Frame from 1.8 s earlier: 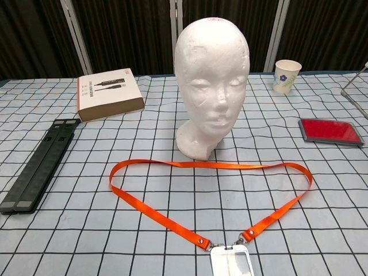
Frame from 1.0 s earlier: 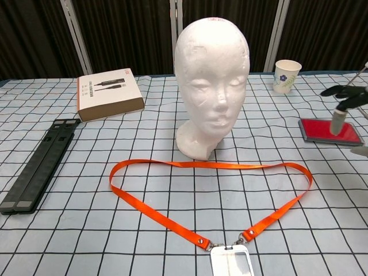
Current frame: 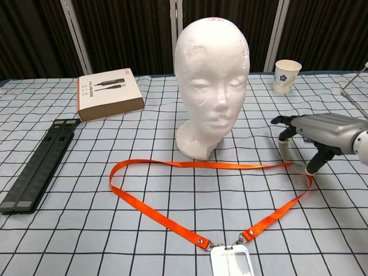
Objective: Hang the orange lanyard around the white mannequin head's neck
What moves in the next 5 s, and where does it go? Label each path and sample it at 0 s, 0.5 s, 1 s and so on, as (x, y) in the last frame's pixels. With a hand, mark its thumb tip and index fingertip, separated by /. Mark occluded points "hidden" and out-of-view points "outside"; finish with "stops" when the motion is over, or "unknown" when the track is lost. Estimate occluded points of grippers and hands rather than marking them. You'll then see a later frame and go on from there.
orange lanyard with badge holder: (213, 213) (213, 213) (214, 213) (216, 212) (216, 212) (216, 212) (217, 213) (216, 211) (209, 193) (194, 157) (187, 117)
left robot hand: outside outside outside (32, 125)/(45, 95) (97, 149)/(113, 131) (126, 160)/(138, 148) (130, 160)/(136, 156) (127, 154)/(131, 154) (102, 126)/(107, 125) (81, 76)/(87, 74) (82, 43)/(87, 40)
right robot hand: (289, 166)/(285, 160) (288, 165)/(285, 161) (288, 163)/(286, 162) (291, 161)/(289, 159) (289, 160)/(287, 159) (289, 160)/(286, 159) (288, 161)/(286, 160) (291, 160)/(288, 158) (298, 139)/(294, 138) (291, 81)/(285, 81) (279, 24)/(273, 22)

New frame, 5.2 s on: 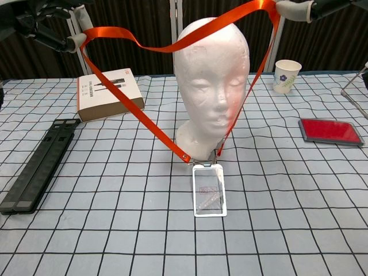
orange lanyard with badge holder: (187, 101) (190, 89) (194, 97) (198, 138) (199, 147) (199, 147) (199, 147) (199, 147) (199, 149) (200, 161) (203, 178)
left robot hand: (86, 36)/(90, 33) (99, 34)/(102, 31) (113, 41)/(119, 37) (125, 56)/(126, 18) (90, 59)/(95, 5) outside outside outside outside outside outside
right robot hand: (276, 6)/(270, 2) (280, 9)/(278, 6) (277, 19)/(276, 16) (275, 36)/(280, 4) (310, 31)/(316, 0) (352, 75)/(331, 40) (326, 124)/(283, 107) (270, 159)/(226, 154) (263, 170)/(222, 171) (267, 195)/(224, 202) (273, 229)/(223, 240)

